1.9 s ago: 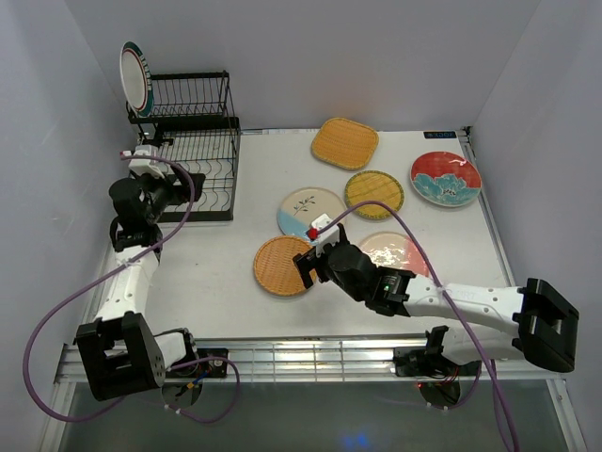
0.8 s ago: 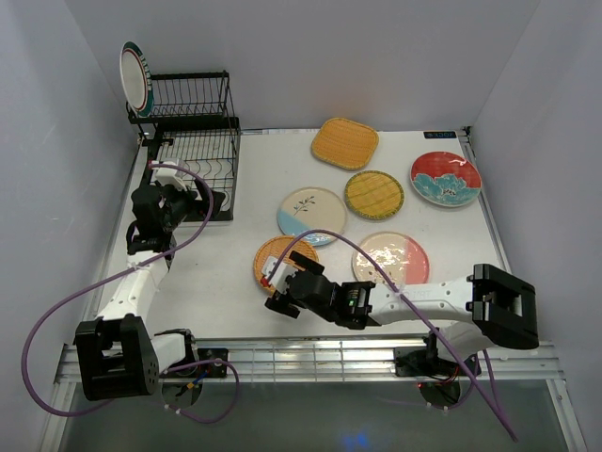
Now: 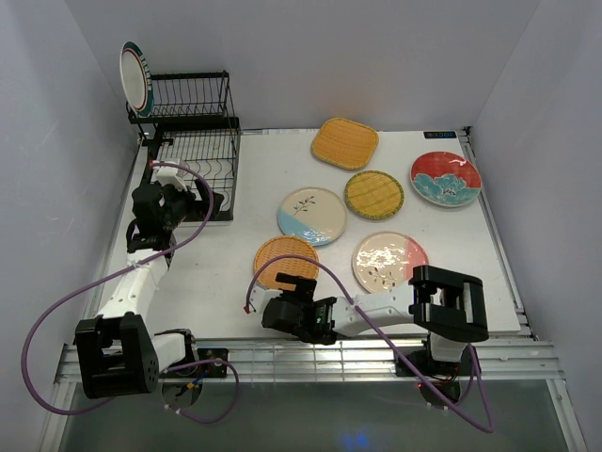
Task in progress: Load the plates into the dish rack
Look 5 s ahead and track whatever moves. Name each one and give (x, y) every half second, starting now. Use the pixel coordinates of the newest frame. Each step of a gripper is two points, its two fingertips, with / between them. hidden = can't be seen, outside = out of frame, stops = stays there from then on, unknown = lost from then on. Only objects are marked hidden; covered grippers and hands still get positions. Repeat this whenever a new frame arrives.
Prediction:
round orange wicker plate: (286, 265) (286, 265) (286, 265) (287, 263) (279, 257) (270, 251) (267, 242) (265, 233) (264, 230) (263, 227) (242, 198)
robot's left gripper: (197, 194)/(222, 195) (196, 193)/(222, 194) (196, 194)/(222, 196) (196, 193)/(222, 195) (209, 198)/(231, 196) (221, 211)/(239, 201) (232, 218)/(244, 209) (245, 221)/(249, 218) (246, 219)/(247, 219) (246, 221)/(247, 220) (235, 208)/(236, 207)
robot's right gripper: (288, 306)/(298, 277) (284, 300)/(290, 278) (281, 294)/(283, 283) (284, 289)/(284, 287) (281, 286)/(281, 285) (269, 273)/(270, 272) (262, 260)/(262, 259) (261, 254)/(262, 253) (259, 253)/(260, 252) (253, 263)/(262, 248) (262, 281)/(280, 250)

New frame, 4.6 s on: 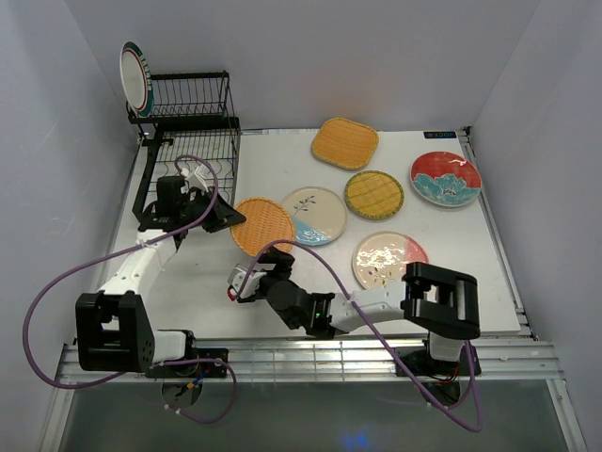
round orange wicker plate: (262, 227) (235, 188) (207, 149) (186, 117) (167, 88) (152, 80) (148, 79) (142, 72) (139, 69) (142, 77) (144, 81)
robot's left gripper: (244, 218)/(245, 217) (231, 204)/(233, 203) (188, 145)/(190, 144) (170, 89)/(172, 89) (148, 69)/(150, 69) (120, 56)/(122, 56) (127, 63)/(129, 63) (126, 58)/(128, 58) (124, 58)/(126, 58) (128, 67)/(130, 67) (131, 70)/(133, 70)
robot's right gripper: (253, 269)/(267, 245) (268, 285)/(286, 253) (292, 285)/(314, 255) (299, 283)/(322, 254) (302, 282)/(326, 254) (304, 281)/(328, 253) (307, 282)/(331, 254) (307, 281)/(332, 254) (306, 283)/(329, 255) stops

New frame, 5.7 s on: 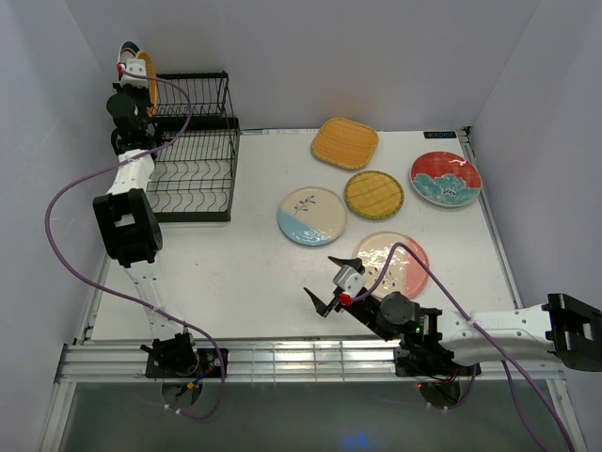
round orange wicker plate: (146, 85) (146, 85) (145, 84) (144, 82) (139, 73) (134, 64) (135, 65) (141, 72) (146, 78) (144, 74) (130, 49)
robot's left gripper: (133, 76)/(135, 76) (133, 76)/(135, 77) (130, 77)/(143, 78) (132, 80)/(132, 80) (131, 80)/(131, 80) (118, 58)/(118, 58) (126, 70)/(126, 70) (129, 75)/(129, 75) (130, 76)/(130, 76) (130, 76)/(130, 76) (117, 50)/(117, 50)

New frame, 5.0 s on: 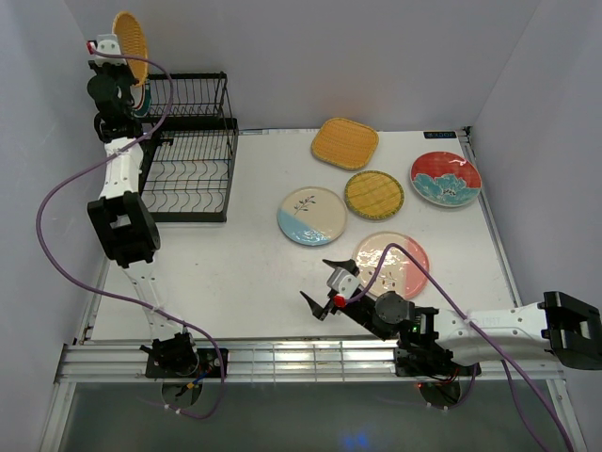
round orange wicker plate: (130, 49) (130, 57) (132, 60) (133, 72) (134, 69) (135, 66) (137, 61) (139, 62) (140, 68) (141, 77) (141, 75)
robot's left gripper: (117, 50)/(117, 50) (115, 57)/(115, 57) (116, 61)/(116, 61) (119, 73)/(119, 73) (126, 74)/(126, 74) (124, 63)/(124, 63) (125, 59)/(125, 59) (130, 61)/(130, 61) (131, 70)/(131, 70) (132, 76)/(132, 76) (132, 78)/(132, 78)

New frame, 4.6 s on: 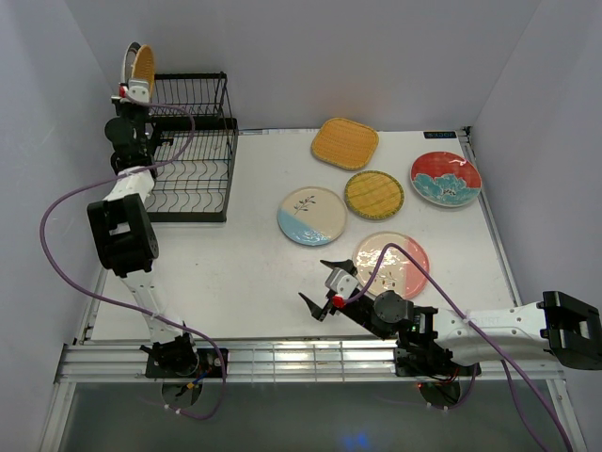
robot's left gripper: (134, 80)/(134, 80) (130, 74)/(130, 74) (129, 68)/(129, 68) (131, 74)/(131, 74) (136, 80)/(136, 80) (135, 79)/(135, 79) (135, 79)/(135, 79) (136, 76)/(136, 76) (135, 73)/(135, 73) (134, 74)/(134, 74) (137, 79)/(139, 79)

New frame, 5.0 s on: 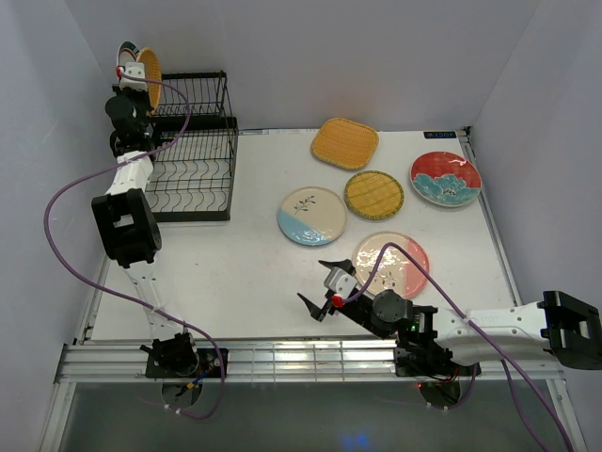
robot's left gripper: (137, 79)/(138, 79) (133, 78)/(155, 80) (113, 62)/(144, 64) (105, 73)/(142, 75) (162, 134)/(188, 134) (226, 180)/(246, 181) (229, 196)/(250, 195) (232, 194)/(253, 195) stops
robot's right gripper: (297, 292)/(317, 262) (297, 293)/(316, 262) (297, 293)/(316, 262) (296, 287)/(316, 258) (295, 271)/(318, 246) (300, 253)/(324, 234) (332, 223)/(359, 212) (355, 225)/(378, 212) (363, 220)/(381, 206) (362, 211)/(372, 203) (368, 209)/(369, 209)

